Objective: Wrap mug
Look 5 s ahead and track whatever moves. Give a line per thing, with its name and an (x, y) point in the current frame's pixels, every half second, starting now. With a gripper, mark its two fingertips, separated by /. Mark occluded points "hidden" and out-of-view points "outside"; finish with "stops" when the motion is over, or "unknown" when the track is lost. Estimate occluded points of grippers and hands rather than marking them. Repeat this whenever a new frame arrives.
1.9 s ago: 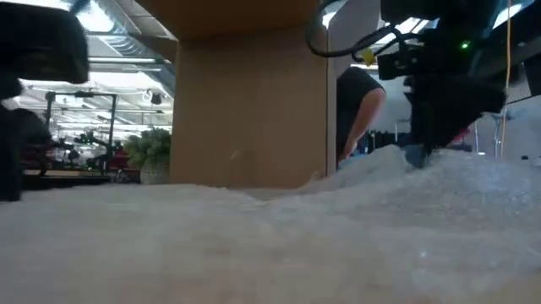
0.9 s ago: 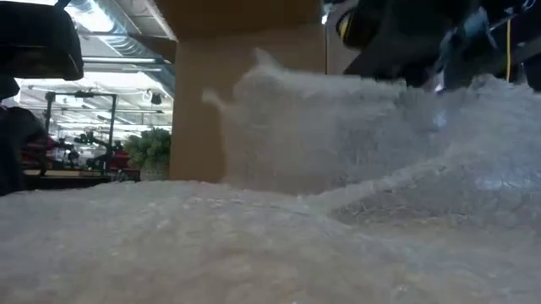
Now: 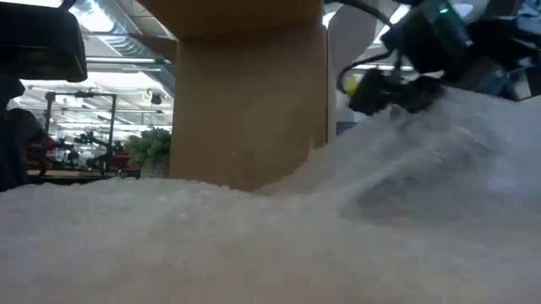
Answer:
bubble wrap sheet: (300, 218) (316, 192) (276, 227) (266, 237) stops
blue and white mug: hidden hidden hidden hidden hidden hidden hidden (526, 49) (433, 42) (314, 85) (269, 120)
left gripper: (25, 191)/(10, 194) (25, 185)/(9, 189) (29, 207)/(13, 213) (27, 203)/(13, 208) (34, 177)/(19, 181) (41, 157)/(24, 161) (42, 158)/(25, 161) (43, 159)/(27, 161) (48, 159)/(32, 161) (67, 158)/(53, 161) (78, 157)/(64, 161)
right gripper: (397, 131)/(406, 133) (388, 149)/(397, 150) (422, 180)/(434, 186) (435, 159)/(454, 179) outside outside outside outside (397, 13)/(414, 4) (325, 81)/(341, 60) (278, 104)/(292, 80)

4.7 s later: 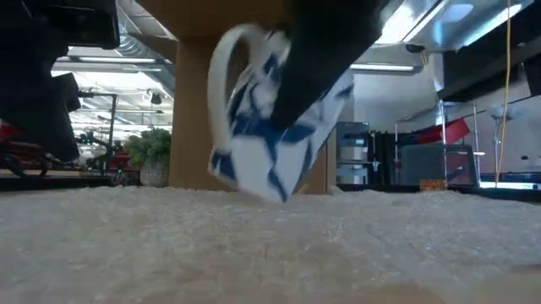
bubble wrap sheet: (266, 240) (266, 240) (266, 240) (266, 240) (266, 240) (283, 230) (287, 184) (284, 176) (277, 177) stops
blue and white mug: (281, 114) (261, 124) (241, 133) (237, 135) stops
left gripper: (78, 157)/(64, 161) (78, 157)/(64, 161) (78, 157)/(64, 161) (78, 157)/(64, 161) (85, 156)/(72, 161) (94, 154)/(82, 159) (104, 146)/(86, 150) (130, 110)/(79, 110) (165, 76)/(124, 71) (187, 68)/(161, 62) (195, 74)/(174, 76)
right gripper: (277, 127)/(292, 97) (278, 89)/(292, 69) (279, 51)/(292, 41) (434, 114)/(500, 101) (480, 196)/(516, 207) (478, 156)/(489, 156) (310, 6)/(323, 6) (234, 17)/(246, 17) (205, 31)/(218, 31) (222, 30)/(240, 28) (235, 25)/(259, 21)

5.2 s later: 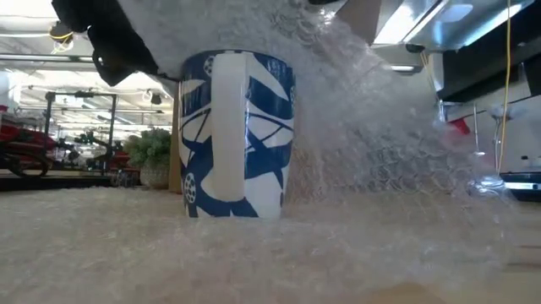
bubble wrap sheet: (275, 174) (275, 174) (264, 179) (267, 173) (283, 169) (285, 170) (292, 169) (304, 166) (309, 165) stops
blue and white mug: (237, 136) (238, 136) (240, 136) (240, 134) (243, 133) (240, 133) (244, 132) (252, 130) (257, 130) stops
left gripper: (199, 76)/(180, 81) (199, 76)/(180, 81) (221, 72)/(194, 83) (221, 68)/(194, 81) (220, 69)/(194, 83) (219, 69)/(193, 83) (222, 67)/(197, 80) (228, 62)/(204, 76) (232, 63)/(210, 76) (237, 66)/(216, 79) (235, 66)/(214, 79)
right gripper: (237, 25)/(262, 21) (249, 38)/(275, 34) (249, 55)/(270, 52) (245, 46)/(266, 46) (266, 13)/(296, 8) (341, 59)/(380, 60) (402, 103)/(443, 107) (432, 120)/(471, 124) (422, 141)/(460, 142) (385, 165)/(423, 160) (376, 169)/(410, 169)

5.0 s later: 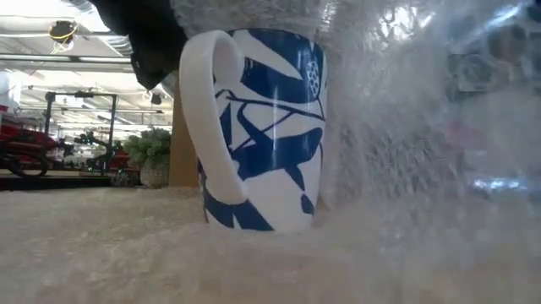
bubble wrap sheet: (309, 165) (309, 165) (307, 167) (305, 172) (254, 189) (234, 183) (226, 171) (217, 159) (214, 157) (212, 158) (193, 160)
left gripper: (235, 66)/(214, 79) (237, 66)/(216, 79) (242, 61)/(220, 74) (220, 28)/(188, 30) (243, 55)/(214, 66) (201, 69)/(179, 78) (140, 76)/(125, 78) (80, 83)/(72, 78) (18, 149)/(12, 147) (10, 194)/(0, 196) (56, 142)/(38, 140)
right gripper: (376, 169)/(410, 169) (348, 186)/(363, 186) (330, 106)/(347, 106) (309, 60)/(325, 60) (281, 51)/(298, 51) (275, 51)/(292, 51) stops

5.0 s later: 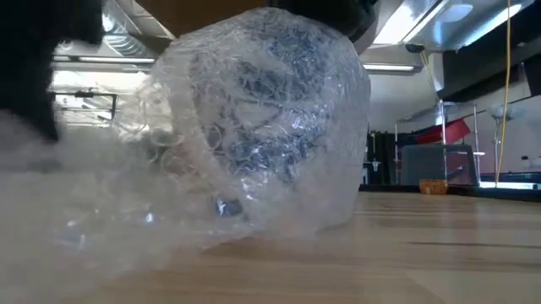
bubble wrap sheet: (193, 160) (178, 135) (182, 134) (184, 133) (181, 132) (171, 132) stops
blue and white mug: (264, 128) (276, 127) (279, 126) (280, 125) (274, 125) (262, 127) (256, 128) stops
left gripper: (56, 142)/(38, 140) (127, 21)/(106, 21) (172, 18)/(151, 21) (204, 17)/(183, 21) (210, 19)/(189, 24) (208, 26)/(187, 30) (207, 30)/(186, 34) (207, 30)/(186, 34) (207, 30)/(186, 34) (204, 26)/(181, 30) (199, 22)/(175, 26)
right gripper: (272, 51)/(289, 52) (283, 49)/(300, 51) (285, 46)/(302, 48) (285, 43)/(302, 45) (294, 52)/(309, 52) (320, 75)/(330, 72) (344, 69)/(350, 66) (342, 47)/(350, 49) (318, 61)/(330, 65) (313, 63)/(325, 68) (313, 63)/(325, 68)

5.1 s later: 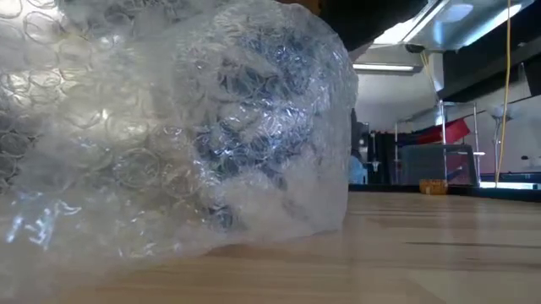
bubble wrap sheet: (169, 132) (169, 133) (169, 133) (170, 134) (172, 136) (172, 137) (170, 141) (173, 143) (177, 145) (182, 146) (182, 146)
blue and white mug: (255, 129) (257, 129) (259, 130) (257, 130) (256, 129) (259, 129) (258, 129) (261, 129) (264, 129) (268, 128) (269, 128)
left gripper: (199, 21)/(173, 25) (219, 19)/(194, 24) (238, 26)/(212, 30) (239, 30)/(214, 34) (237, 30)/(211, 34) (237, 30)/(211, 34) (230, 30)/(205, 34) (228, 32)/(203, 36) (228, 35)/(203, 39) stops
right gripper: (313, 63)/(325, 68) (314, 63)/(326, 68) (321, 30)/(340, 32) (320, 29)/(342, 31) (313, 55)/(335, 59) (314, 55)/(336, 59) (313, 53)/(334, 58) (309, 51)/(329, 56) (305, 50)/(324, 55) (300, 49)/(320, 54) (300, 49)/(320, 54)

